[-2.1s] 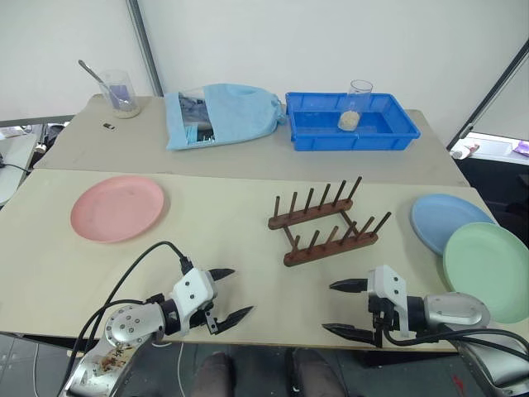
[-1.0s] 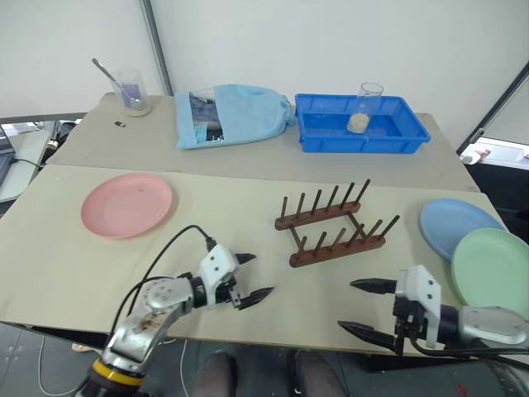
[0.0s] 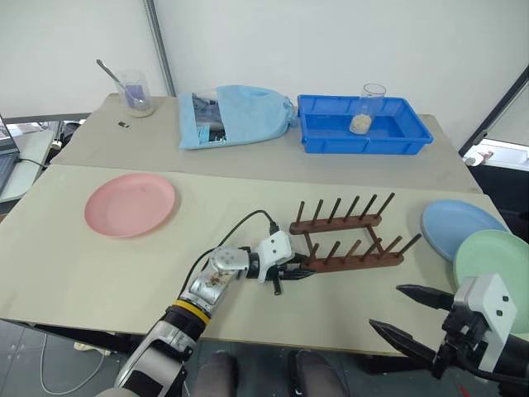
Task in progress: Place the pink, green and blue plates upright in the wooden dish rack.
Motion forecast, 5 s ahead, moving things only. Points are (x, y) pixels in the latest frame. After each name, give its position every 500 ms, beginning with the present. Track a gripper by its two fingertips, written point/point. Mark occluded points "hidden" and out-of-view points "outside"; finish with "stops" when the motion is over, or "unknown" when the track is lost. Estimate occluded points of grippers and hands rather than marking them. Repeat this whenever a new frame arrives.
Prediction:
wooden dish rack: (350, 237) (359, 240) (363, 240) (363, 237) (359, 222) (355, 212) stops
pink plate: (130, 205) (128, 206) (126, 207) (123, 208) (124, 208) (121, 209) (118, 210) (123, 207) (162, 187) (211, 160) (242, 139)
green plate: (503, 281) (502, 280) (500, 277) (497, 274) (497, 274) (494, 272) (491, 271) (497, 275) stops
blue plate: (467, 234) (465, 233) (463, 232) (460, 230) stops
left gripper: (311, 259)/(317, 272) (316, 267)/(320, 278) (318, 279)/(320, 285) (321, 273)/(323, 278) (320, 242)/(323, 246) (287, 225)/(295, 234) (206, 223)/(218, 230) (106, 232)/(110, 220) (136, 209)/(140, 200) (171, 176)/(174, 171) (200, 154)/(204, 150)
right gripper: (396, 287)/(369, 320) (400, 291)/(379, 317) (401, 285)/(387, 303) (397, 270)/(392, 277) (389, 249)/(386, 254) (375, 244)/(370, 254) (341, 234)/(334, 258) (295, 200)/(289, 241) (277, 187)/(270, 230) (255, 172)/(250, 210) (244, 170)/(247, 177)

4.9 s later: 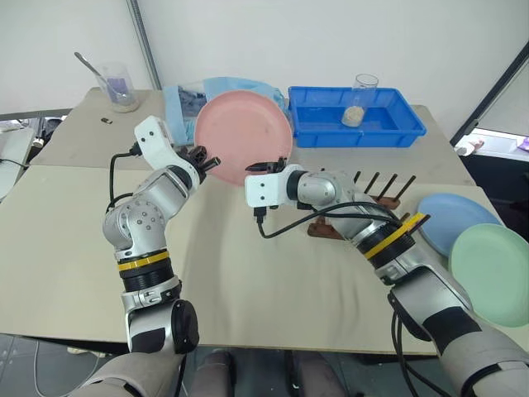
pink plate: (243, 138) (237, 143) (307, 74) (425, 126) (436, 164) (430, 174) (426, 189) stops
green plate: (498, 275) (488, 267) (502, 279) (492, 271) (494, 271) (495, 272) (497, 273) (494, 271) (496, 272) (503, 252) (507, 159)
blue plate: (460, 228) (451, 222) (465, 231) (458, 226) (460, 227) (460, 227) (463, 229) stops
left gripper: (201, 153)/(204, 148) (198, 156)/(203, 160) (223, 162)/(244, 190) (289, 186)/(295, 231) (301, 190)/(304, 237) (304, 192)/(307, 238) (308, 199)/(309, 247) (321, 225)/(316, 277) (333, 237)/(324, 290) (333, 234)/(324, 288) (316, 222)/(311, 274)
right gripper: (245, 169)/(247, 176) (243, 176)/(246, 180) (317, 107)/(302, 114) (427, 133)/(429, 137) (441, 160)/(443, 165) (441, 157)/(443, 163) (465, 154)/(457, 166) (495, 246)/(456, 263) (457, 275)/(440, 280) (467, 260)/(462, 266) (482, 189)/(476, 196)

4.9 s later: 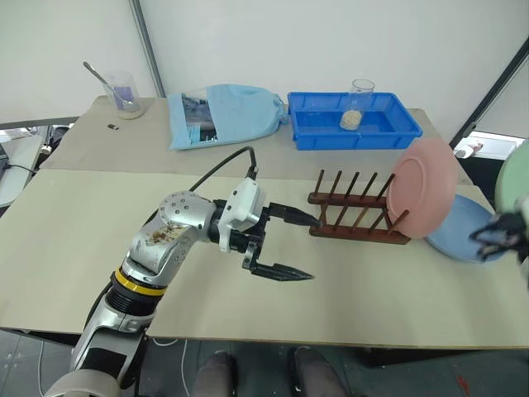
green plate: (527, 184) (419, 60) (399, 138) (392, 159) (390, 164) (388, 182) (387, 186) (381, 185) (383, 185) (387, 186) (379, 183)
blue plate: (465, 228) (472, 233) (469, 231) (469, 231) (470, 231) (470, 232) (470, 231) (466, 226) (470, 226) (477, 220) (438, 47)
left gripper: (322, 224)/(315, 277) (294, 214)/(295, 261) (292, 217)/(294, 263) (295, 218)/(296, 264) (295, 212)/(297, 260) (295, 210)/(297, 258) (311, 227)/(308, 277) (337, 246)/(330, 300) (347, 248)/(342, 304) (334, 234)/(332, 286) (287, 211)/(294, 255)
right gripper: (498, 217)/(493, 223) (417, 80)/(412, 84) (411, 136)/(409, 140) (405, 152)/(402, 156) (403, 150)/(401, 153) (417, 128)/(408, 132) (480, 188)/(455, 201) (502, 242)/(470, 265) (463, 243)/(447, 253) (454, 236)/(447, 242) (436, 84)/(416, 90)

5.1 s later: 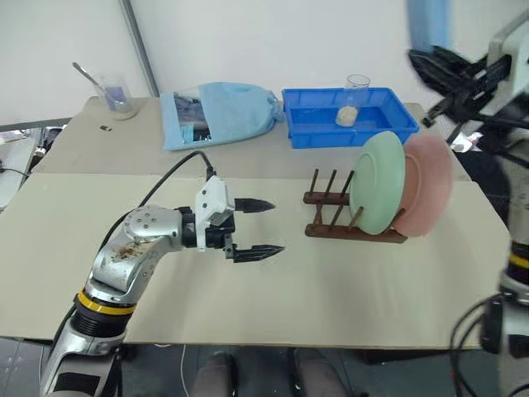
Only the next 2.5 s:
green plate: (377, 183) (382, 183) (385, 184) stops
blue plate: (428, 4) (376, 102) (353, 150) (350, 159) (347, 170) (345, 181)
right gripper: (431, 46)/(408, 52) (379, 117)/(371, 121) (357, 150)/(354, 154) (353, 155)/(350, 158) (353, 148)/(347, 151) (359, 136)/(348, 139)

